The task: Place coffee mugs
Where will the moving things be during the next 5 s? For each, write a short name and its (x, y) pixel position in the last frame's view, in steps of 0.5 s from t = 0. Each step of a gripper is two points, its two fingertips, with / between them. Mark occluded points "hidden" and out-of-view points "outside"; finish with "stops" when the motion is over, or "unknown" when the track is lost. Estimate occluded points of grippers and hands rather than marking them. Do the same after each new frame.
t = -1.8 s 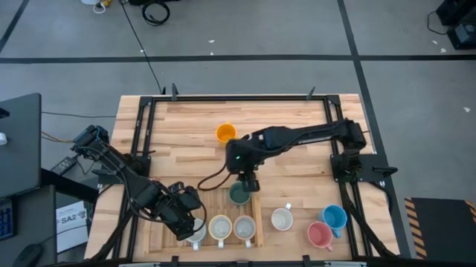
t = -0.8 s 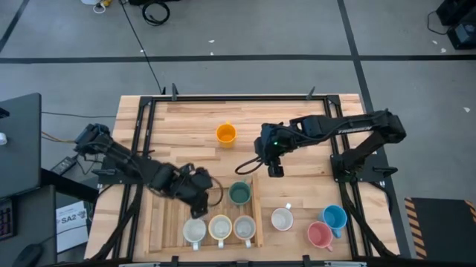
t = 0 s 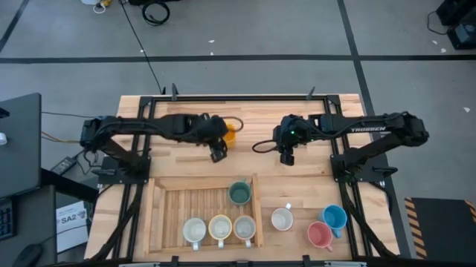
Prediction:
yellow mug: (226, 135) (226, 135) (226, 135) (226, 135) (226, 135) (226, 135) (228, 134) (227, 132) (223, 146) (218, 170) (216, 186)
robot's left gripper: (221, 134)/(225, 143) (216, 115)/(221, 123) (219, 112)/(224, 119) (222, 118)/(226, 125) (222, 122)/(226, 129) (223, 123)/(226, 128) (224, 125)/(225, 126) (224, 124)/(225, 125) (223, 132)/(223, 134) (216, 158)/(217, 159) (210, 173)/(211, 174)

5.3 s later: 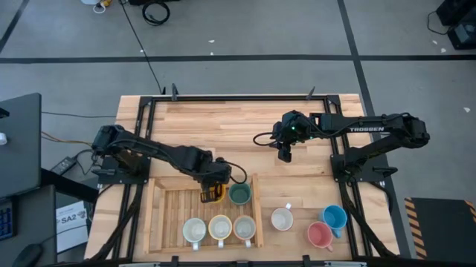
robot's left gripper: (214, 180)/(214, 181) (217, 183)/(217, 185) (218, 185)/(218, 186) (217, 184)/(217, 187) (217, 182)/(218, 190) (217, 181)/(219, 191) (218, 181)/(220, 191) (218, 178)/(219, 189) (218, 176)/(219, 187) (218, 176)/(219, 187) (217, 180)/(218, 191)
robot's right gripper: (269, 146)/(270, 140) (269, 146)/(270, 140) (269, 146)/(270, 140) (269, 146)/(270, 140) (269, 146)/(270, 140) (269, 146)/(270, 140) (271, 147)/(272, 141) (278, 159)/(278, 153) (296, 177)/(297, 171) (314, 189)/(318, 183) (326, 200)/(329, 193)

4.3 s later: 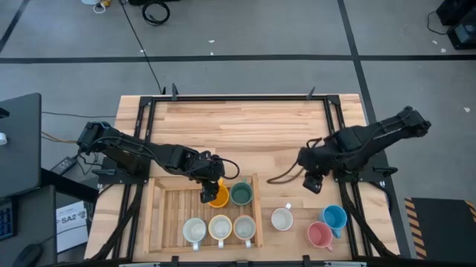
blue mug: (332, 219) (332, 219) (332, 219) (332, 219) (332, 218) (332, 218) (332, 217) (329, 214) (323, 200) (297, 177) (266, 153)
robot's left gripper: (218, 176)/(219, 187) (217, 178)/(219, 189) (217, 181)/(218, 192) (218, 181)/(219, 192) (218, 181)/(219, 192) (218, 181)/(219, 192) (219, 181)/(220, 192) (219, 181)/(220, 192) (212, 178)/(213, 189) (203, 173)/(202, 185) (200, 164)/(199, 176)
robot's right gripper: (307, 184)/(309, 178) (323, 196)/(326, 190) (333, 201)/(335, 194) (339, 203)/(341, 196) (338, 207)/(340, 200) (334, 211)/(336, 204) (335, 207)/(336, 205) (333, 205)/(333, 205) (327, 192)/(327, 192) (309, 165)/(309, 165) (276, 138)/(277, 138)

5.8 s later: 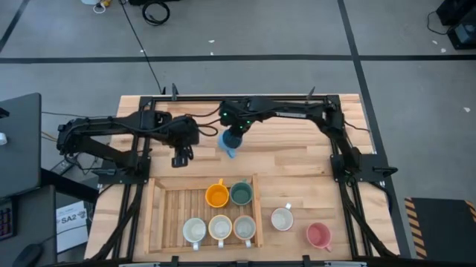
blue mug: (229, 142) (233, 148) (234, 148) (234, 152) stops
robot's left gripper: (192, 142)/(192, 153) (193, 141)/(193, 152) (193, 141)/(194, 152) (193, 141)/(194, 152) (193, 141)/(194, 152) (194, 141)/(194, 152) (194, 141)/(194, 152) (193, 141)/(194, 152) (196, 140)/(196, 151) (203, 141)/(203, 152) (207, 142)/(207, 154)
robot's right gripper: (233, 134)/(233, 134) (236, 140)/(236, 139) (237, 141)/(237, 140) (237, 145)/(237, 144) (237, 147)/(237, 146) (236, 148)/(237, 146) (236, 149)/(238, 144) (229, 142)/(231, 138) (235, 142)/(237, 137) (250, 131)/(251, 126) (268, 109)/(272, 104)

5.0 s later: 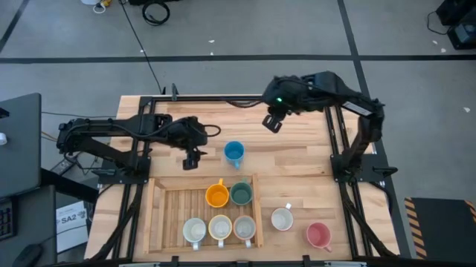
blue mug: (234, 154) (234, 154) (234, 154) (234, 154) (234, 154) (234, 154) (231, 154) (231, 154) (222, 151) (205, 156) (188, 173)
robot's left gripper: (207, 142)/(207, 154) (220, 137)/(221, 148) (226, 128)/(228, 138) (228, 135)/(230, 144) (229, 138)/(231, 147) (229, 139)/(231, 145) (230, 141)/(230, 143) (230, 142)/(230, 143) (222, 139)/(222, 140) (205, 144)/(205, 145) (188, 161)/(188, 162)
robot's right gripper: (268, 109)/(272, 104) (281, 127)/(284, 122) (272, 149)/(274, 144) stops

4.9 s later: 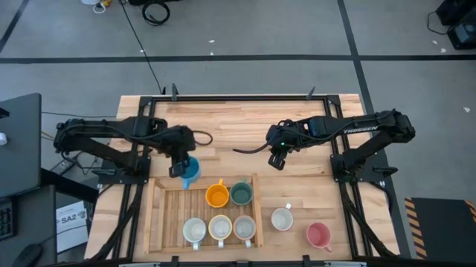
blue mug: (189, 171) (185, 182) (187, 188) (190, 194) (192, 200) stops
robot's left gripper: (190, 157)/(190, 158) (186, 169)/(186, 170) (188, 180)/(188, 181) (193, 184)/(193, 185) (193, 188)/(193, 189) (195, 187)/(195, 189) (195, 187)/(195, 189) (197, 186)/(197, 190) (196, 184)/(197, 192) (197, 183)/(197, 192) (208, 173)/(207, 182)
robot's right gripper: (270, 150)/(272, 145) (269, 150)/(271, 145) (269, 150)/(271, 145) (269, 150)/(271, 145) (268, 150)/(271, 145) (268, 150)/(270, 145) (268, 150)/(270, 145) (268, 150)/(270, 145) (268, 150)/(270, 145) (268, 153)/(270, 148) (274, 178)/(275, 173)

